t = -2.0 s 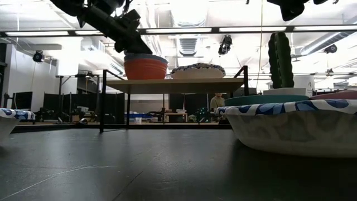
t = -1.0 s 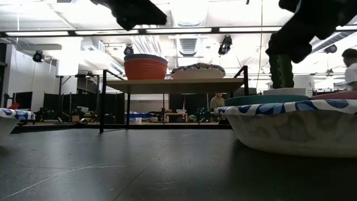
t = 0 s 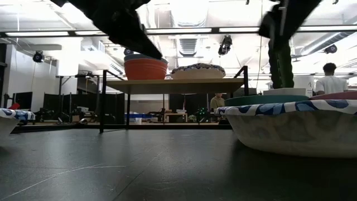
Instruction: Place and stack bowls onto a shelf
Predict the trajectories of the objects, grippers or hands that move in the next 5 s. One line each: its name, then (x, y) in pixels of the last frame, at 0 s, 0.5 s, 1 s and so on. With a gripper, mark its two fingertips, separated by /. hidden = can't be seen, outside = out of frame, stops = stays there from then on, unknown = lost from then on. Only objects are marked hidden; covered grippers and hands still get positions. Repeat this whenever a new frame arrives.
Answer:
blue-patterned paper bowl: (310, 128) (310, 128) (305, 118) (300, 105) (292, 105) (229, 40) (201, 24) (198, 48) (194, 62) (192, 65) (191, 66)
left gripper: (160, 59)/(162, 55) (132, 50)/(134, 46) (122, 48)/(124, 44) (121, 48)/(123, 44) (122, 48)/(123, 44) stops
right gripper: (274, 51)/(279, 51) (227, 77)/(240, 75) (223, 109)/(231, 110) (224, 121)/(229, 122) (228, 107)/(232, 108) (236, 45)/(239, 46) (226, 27)/(228, 29) (212, 46)/(215, 47) (206, 58)/(208, 59) (201, 56)/(206, 58) (188, 55)/(193, 56)

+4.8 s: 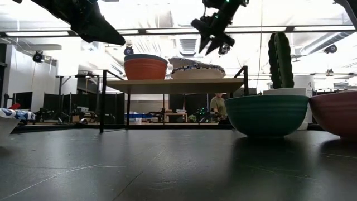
left gripper: (123, 45)/(125, 41) (123, 45)/(125, 41) (123, 45)/(125, 41) (123, 45)/(125, 41) (123, 45)/(125, 41) (140, 38)/(142, 33) (177, 38)/(180, 33) (218, 50)/(221, 45) (244, 58)/(248, 54) (253, 83)/(255, 79) (262, 108)/(263, 104)
right gripper: (199, 53)/(206, 55) (171, 57)/(174, 58) (172, 54)/(173, 55) (170, 62)/(173, 63) (172, 40)/(174, 42) (196, 18)/(198, 21) (225, 8)/(227, 12) outside outside outside outside

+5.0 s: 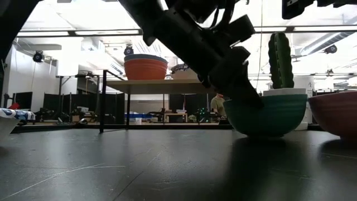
green bowl: (266, 115) (243, 99) (200, 38) (147, 31) (145, 48) (145, 50) (145, 52) (146, 57) (146, 59) stops
left gripper: (262, 108)/(263, 104) (248, 90)/(250, 86) (198, 22)/(200, 18) (148, 21)/(149, 19) (150, 41)/(151, 39) (158, 42)/(159, 39) (166, 42)/(167, 40) (169, 51)/(171, 49) (164, 57)/(165, 54) (155, 55)/(156, 53) (149, 52)/(150, 50)

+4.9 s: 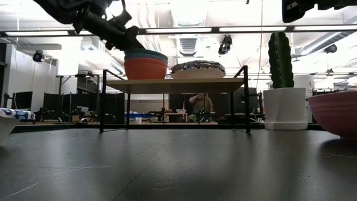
pink bowl: (346, 114) (346, 114) (346, 114) (346, 114) (346, 114) (346, 114) (345, 114) (329, 103) (259, 48) (199, 9) (177, 31)
left gripper: (148, 54)/(149, 51) (151, 46)/(152, 43) (154, 39)/(156, 35) (157, 31)/(159, 27) (151, 28)/(152, 24) (149, 30)/(151, 26) (149, 32)/(151, 27) (151, 37)/(154, 32) (150, 35)/(152, 31) (146, 32)/(148, 28) (134, 28)/(136, 24)
right gripper: outside outside outside (267, 14)/(270, 17) (280, 45)/(284, 47) (300, 82)/(313, 81) (306, 106)/(322, 105) (304, 94)/(309, 94) (259, 42)/(264, 43) (219, 6)/(222, 8) (193, 33)/(195, 35)

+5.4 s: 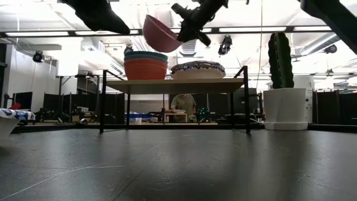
pink bowl: (162, 35) (154, 47) (151, 58) (150, 58) (149, 57) (149, 57) (149, 57) (149, 57) (151, 55) stops
left gripper: (128, 34)/(130, 30) (126, 36)/(128, 32) (126, 37)/(128, 33) (126, 37)/(127, 34) (129, 38)/(131, 34) (139, 39)/(140, 35) (148, 39)/(149, 36) (150, 46)/(151, 44) (147, 49)/(148, 47) (150, 43)/(152, 41) outside
right gripper: (177, 39)/(179, 41) (168, 45)/(172, 48) (164, 46)/(169, 49) (163, 46)/(165, 48) (173, 36)/(175, 39) (194, 29)/(196, 32) (215, 22)/(217, 26) (224, 20)/(226, 24) (224, 22)/(226, 25) (224, 22)/(226, 26) (222, 14)/(224, 18)

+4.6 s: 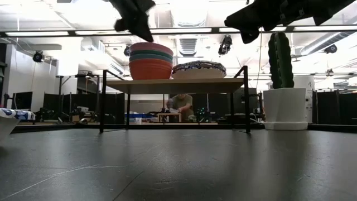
blue-patterned paper bowl: (7, 124) (7, 124) (7, 124) (7, 124) (7, 125) (68, 77) (156, 10) (191, 10) (195, 23) (201, 35) (199, 51)
left gripper: (151, 42)/(153, 40) outside outside outside outside outside outside outside (196, 16)/(197, 13) (202, 28)/(203, 25) (201, 44)/(203, 41)
right gripper: (224, 22)/(226, 26) (222, 12)/(224, 16) (220, 3)/(221, 6) (218, 0)/(219, 2) (218, 0)/(220, 2) outside outside outside outside outside outside

